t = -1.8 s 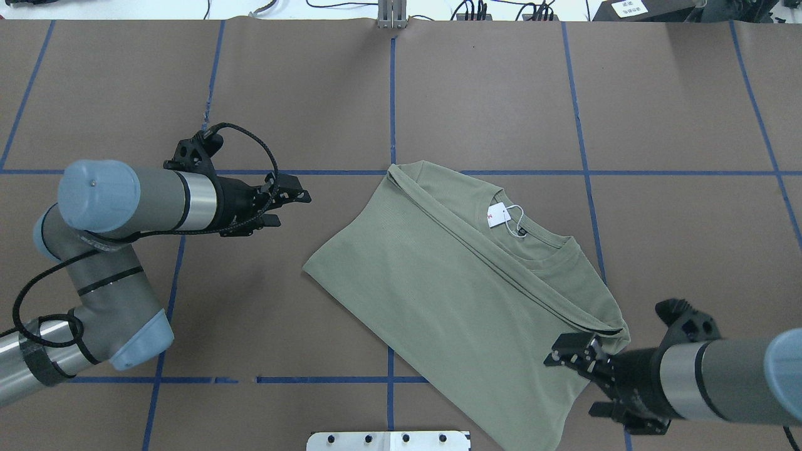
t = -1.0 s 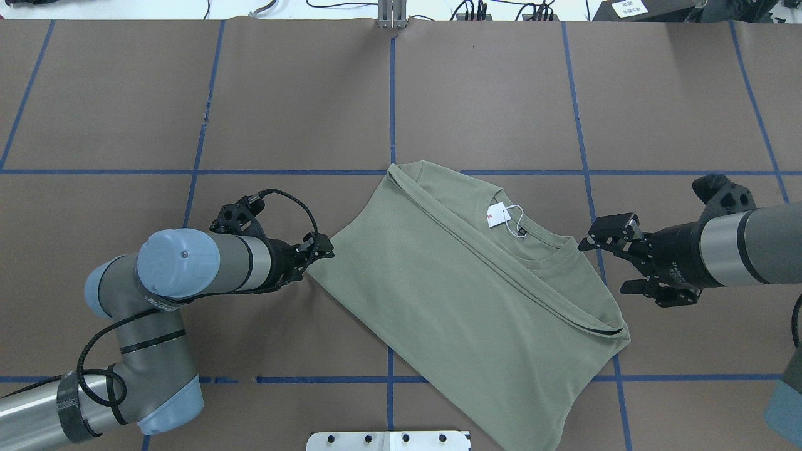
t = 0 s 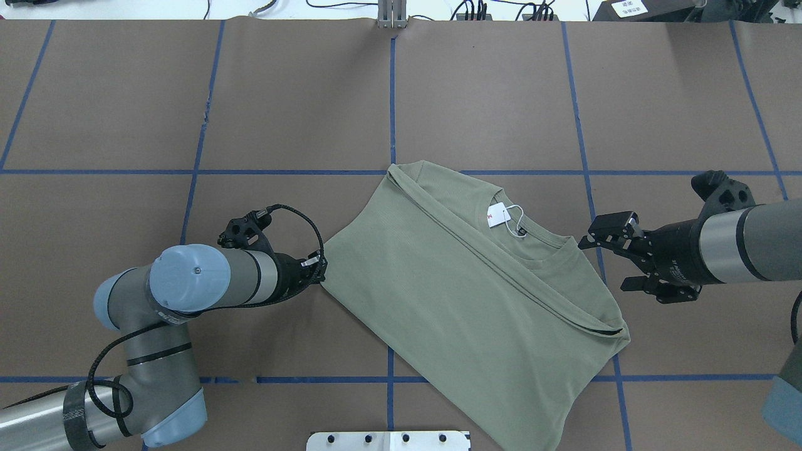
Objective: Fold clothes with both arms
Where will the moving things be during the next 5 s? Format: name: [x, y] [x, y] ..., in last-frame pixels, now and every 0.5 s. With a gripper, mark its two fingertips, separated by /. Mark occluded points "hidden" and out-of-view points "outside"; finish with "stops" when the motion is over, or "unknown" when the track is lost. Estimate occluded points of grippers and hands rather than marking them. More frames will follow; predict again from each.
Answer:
olive green T-shirt: [474, 294] [450, 286] [420, 253] [390, 217] [372, 195] stops
robot's left gripper: [315, 278]/[325, 272] [303, 229]/[304, 229] [296, 130]/[297, 130] [298, 73]/[299, 73] [260, 88]/[287, 80] [226, 118]/[256, 109] [214, 127]/[244, 118] stops
robot's right gripper: [582, 245]/[621, 283] [581, 245]/[621, 283] [580, 239]/[619, 277] [581, 230]/[619, 268] [545, 216]/[581, 253] [453, 232]/[496, 259] [414, 259]/[458, 258] [411, 285]/[444, 271] [415, 301]/[438, 287] [429, 293]/[430, 292] [456, 297]/[457, 296]

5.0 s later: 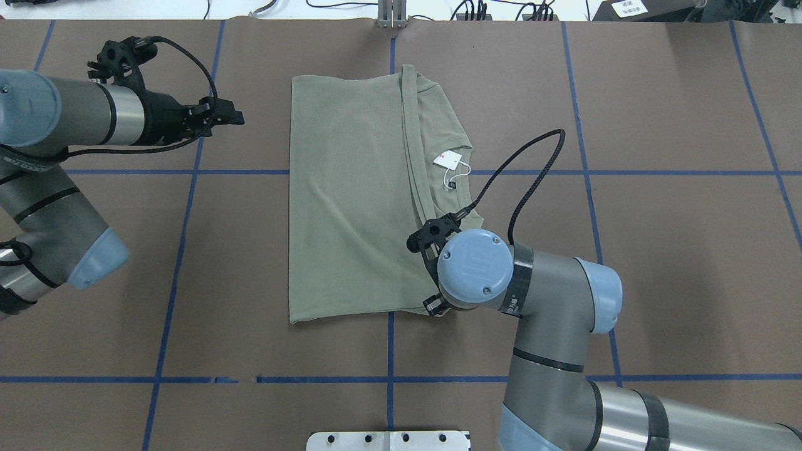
robot's right gripper: [455, 296]/[456, 295] [455, 318]/[467, 312] [443, 301]/[486, 280] [433, 272]/[475, 251] [436, 265]/[477, 244] [443, 263]/[484, 241] [486, 260]/[526, 237] [458, 225]/[499, 204] [425, 187]/[466, 170] [432, 167]/[470, 151] [468, 127]/[508, 110]

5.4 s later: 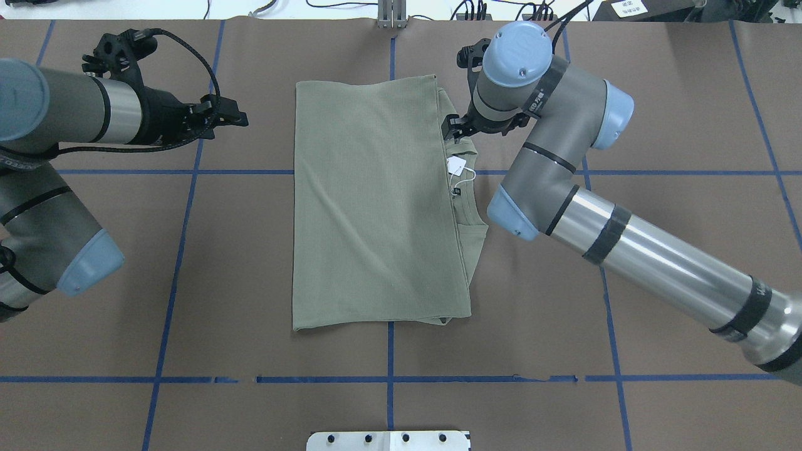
robot's right gripper: [456, 142]/[499, 135] [433, 198]/[477, 209] [436, 260]/[476, 283] [435, 280]/[472, 306] [432, 281]/[466, 306] [435, 284]/[472, 309] [430, 285]/[466, 309] [431, 284]/[466, 307] [438, 287]/[462, 304] [451, 296]/[453, 297] [452, 292]/[454, 293]

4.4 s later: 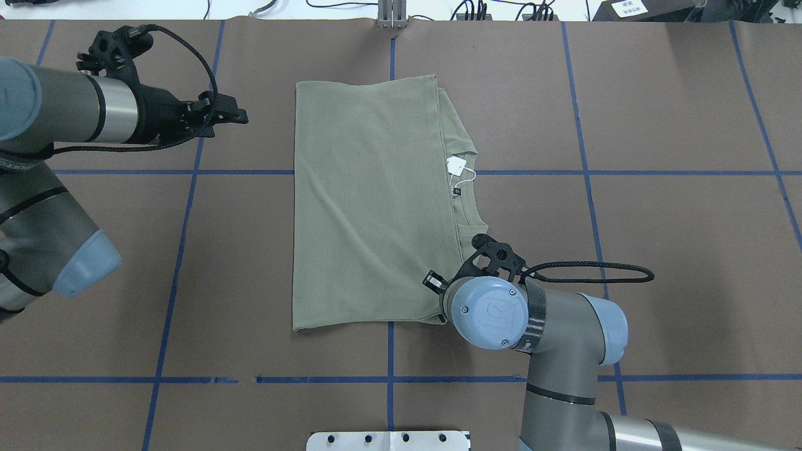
olive green T-shirt: [381, 204] [381, 204] [381, 204] [382, 205] [382, 205] [382, 205] [382, 205] [383, 207] [384, 213] [385, 219] [387, 220]
robot's left gripper: [215, 130]/[245, 118] [215, 130]/[246, 117] [232, 146]/[261, 128] [277, 219]/[303, 196] [293, 298]/[318, 274] [290, 324]/[316, 301] [293, 335]/[315, 317] [296, 336]/[312, 321] [304, 325]/[305, 325] [302, 328]/[303, 327] [300, 362]/[301, 361]
robot's right gripper: [449, 294]/[455, 298] [452, 292]/[454, 293] [452, 292]/[454, 294] [456, 293]/[458, 295] [458, 294]/[460, 295] [457, 293]/[459, 295] [457, 293]/[459, 295] [457, 293]/[459, 295] [457, 294]/[459, 295] [457, 302]/[459, 303] [472, 331]/[474, 332]

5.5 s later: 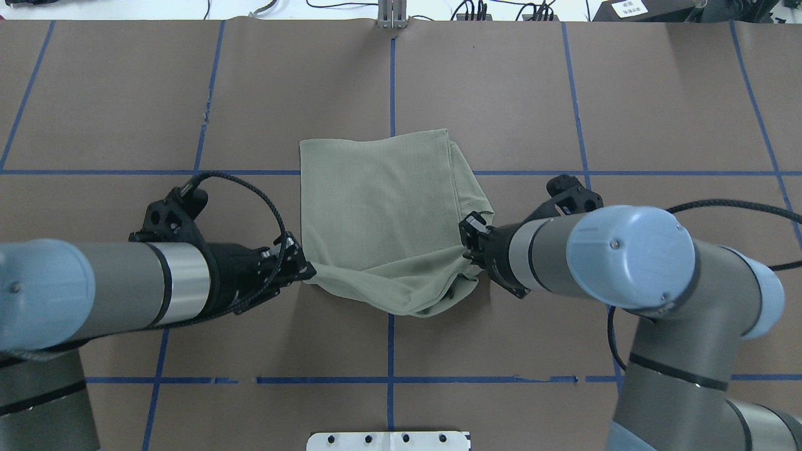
olive green T-shirt: [390, 220] [393, 209] [389, 204] [389, 196] stops
robot's left gripper: [309, 275]/[309, 274] [294, 185]/[295, 184] [292, 153]/[293, 152] [283, 116]/[288, 113] [227, 88]/[263, 74] [149, 97]/[190, 96] outside/[22, 92] outside outside outside outside
robot's right gripper: [469, 257]/[471, 259] [455, 182]/[457, 184] [441, 149]/[443, 151] [446, 127]/[455, 133] [516, 81]/[555, 93] [617, 66]/[660, 73] [770, 42]/outside outside outside outside outside

